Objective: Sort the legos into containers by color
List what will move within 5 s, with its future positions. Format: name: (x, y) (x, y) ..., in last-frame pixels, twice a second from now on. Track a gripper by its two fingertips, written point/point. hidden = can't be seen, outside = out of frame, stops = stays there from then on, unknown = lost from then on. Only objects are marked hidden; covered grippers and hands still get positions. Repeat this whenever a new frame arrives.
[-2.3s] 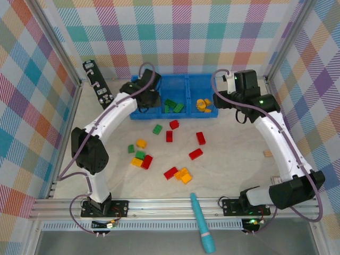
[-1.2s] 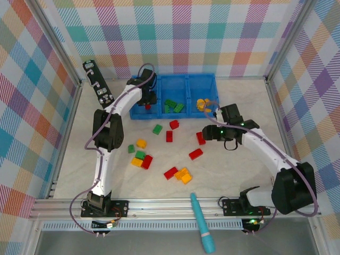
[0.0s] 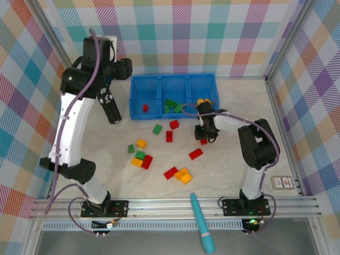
long red lego brick: (203, 139) (202, 132) hidden hidden hidden hidden (142, 110) hidden hidden (142, 110) (142, 110)
robot's left gripper: (112, 64)/(127, 65) (83, 87)/(103, 88) (64, 94)/(87, 97) (70, 95)/(93, 99) (81, 94)/(103, 101) (83, 98)/(104, 105) (103, 116)/(120, 123) (155, 128)/(167, 137) (185, 145)/(194, 154) (193, 145)/(202, 154) (192, 148)/(200, 158)
robot's right gripper: (198, 137)/(205, 137) (198, 128)/(203, 127) (162, 69)/(167, 67) (144, 86)/(148, 84) (138, 98)/(141, 95) (136, 106)/(143, 100) (137, 88)/(145, 79) (195, 87)/(209, 79) (220, 100)/(238, 95) (212, 103)/(230, 97) (208, 99)/(226, 94)

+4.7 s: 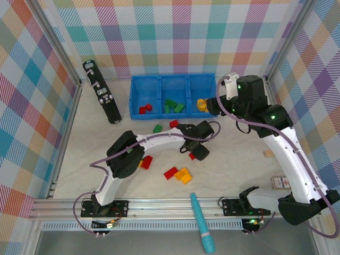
long red lego brick: (195, 154) (195, 154) (189, 156) hidden hidden (143, 98) (142, 101) stops
robot's left gripper: (194, 145)/(203, 154) (193, 150)/(198, 157) (187, 153)/(191, 157) (163, 112)/(168, 115) (141, 89)/(146, 90) (141, 94)/(146, 94) (136, 90)/(148, 91) (115, 60)/(132, 62) (95, 70)/(115, 73) (90, 74)/(110, 77) (84, 79)/(105, 82)
robot's right gripper: (210, 101)/(228, 95) (206, 100)/(223, 94) (205, 100)/(222, 94) (213, 118)/(229, 116) (195, 156)/(211, 151) (185, 172)/(200, 164) (182, 176)/(196, 168) (182, 182)/(196, 173) (184, 186)/(197, 178) (186, 185)/(196, 179) (187, 184)/(194, 179)

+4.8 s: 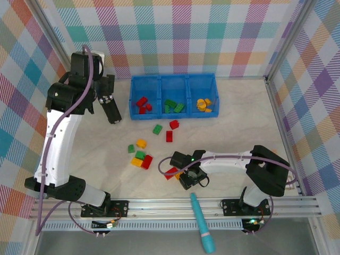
long yellow lego brick: (181, 173) (180, 173) (176, 168) (176, 168) (176, 168) (176, 168) (176, 168) (176, 168) (176, 168) (179, 161) (190, 132)
robot's left gripper: (85, 76)/(106, 79) (85, 80)/(105, 84) (86, 93)/(107, 101) (111, 108)/(127, 116) (139, 120)/(152, 130) (159, 139)/(171, 150) (166, 150)/(180, 158) (172, 158)/(183, 165) (175, 165)/(181, 169) (177, 163)/(182, 166) (190, 119)/(195, 122)
robot's right gripper: (187, 185)/(195, 179) (186, 183)/(192, 178) (183, 148)/(189, 144) (191, 108)/(198, 105) (192, 91)/(199, 89) (198, 95)/(204, 94) (196, 97)/(205, 96) (195, 90)/(207, 89) (197, 80)/(209, 79) (200, 83)/(213, 82) (221, 93)/(236, 92)

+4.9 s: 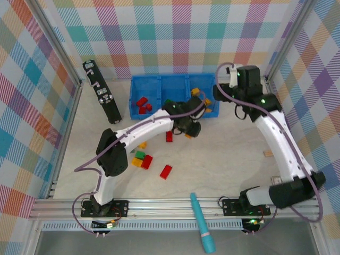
long yellow lego brick: (190, 132) hidden hidden hidden (198, 100) (198, 100) (198, 99) (198, 99) (198, 98) (198, 98) hidden
robot's left gripper: (189, 129)/(195, 131) (198, 97)/(203, 99) (199, 88)/(204, 89) (197, 85)/(206, 88) (179, 51)/(192, 55) (102, 56)/(124, 62) (87, 87)/(108, 96) (85, 100)/(106, 110) (80, 104)/(101, 114) (78, 107)/(100, 116) (76, 111)/(98, 119)
robot's right gripper: (217, 89)/(232, 87) (218, 113)/(233, 111) (201, 121)/(214, 119) (199, 123)/(211, 120) (189, 128)/(201, 125) (173, 124)/(184, 121) (170, 123)/(182, 120) (168, 124)/(180, 120) (170, 126)/(178, 124) (173, 124)/(180, 122) (155, 83)/(162, 80)

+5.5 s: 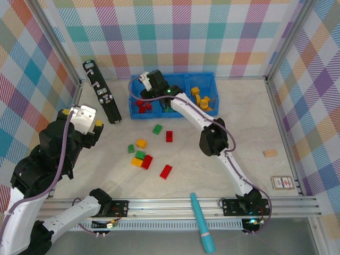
robot's left gripper: (74, 111)/(96, 120) (71, 112)/(95, 121) (76, 118)/(99, 125) (103, 132)/(122, 135) (135, 138)/(149, 139) (159, 139)/(172, 141) (165, 135)/(177, 136) (166, 133)/(177, 134) (165, 134)/(175, 135) (167, 136)/(172, 137) (160, 121)/(166, 122)
robot's right gripper: (144, 94)/(149, 89) (141, 100)/(146, 95) (141, 103)/(147, 96) (140, 102)/(148, 94) (166, 86)/(180, 75) (202, 103)/(219, 95) (204, 108)/(221, 103) (201, 107)/(218, 104) (202, 109)/(219, 106) (202, 111)/(219, 108) (203, 117)/(219, 114)

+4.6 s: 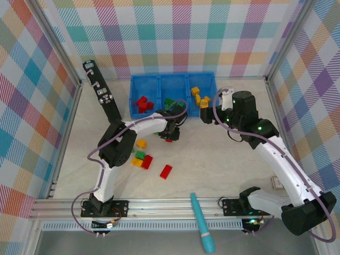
long red lego brick: (169, 137) hidden hidden (151, 99) (153, 98) (153, 97) hidden hidden (152, 97) stops
green lego brick: (157, 129) (157, 129) (157, 129) (157, 129) (157, 129) (157, 129) (157, 129) (157, 129) (160, 130) (166, 128) (173, 124)
robot's left gripper: (167, 136)/(172, 137) (156, 109)/(161, 109) (142, 94)/(147, 95) (141, 95)/(150, 95) (131, 88)/(143, 89) (95, 100)/(113, 102) (84, 109)/(103, 112) (82, 114)/(102, 117) (82, 114)/(102, 118) (83, 116)/(102, 119) (95, 124)/(111, 127)
robot's right gripper: (202, 110)/(219, 107) (202, 123)/(218, 120) (202, 130)/(219, 126) (201, 128)/(217, 125) (184, 124)/(199, 125) (156, 119)/(170, 122) (156, 123)/(169, 126) (153, 126)/(165, 129) (156, 129)/(165, 129) (165, 133)/(170, 133) (170, 115)/(176, 114)

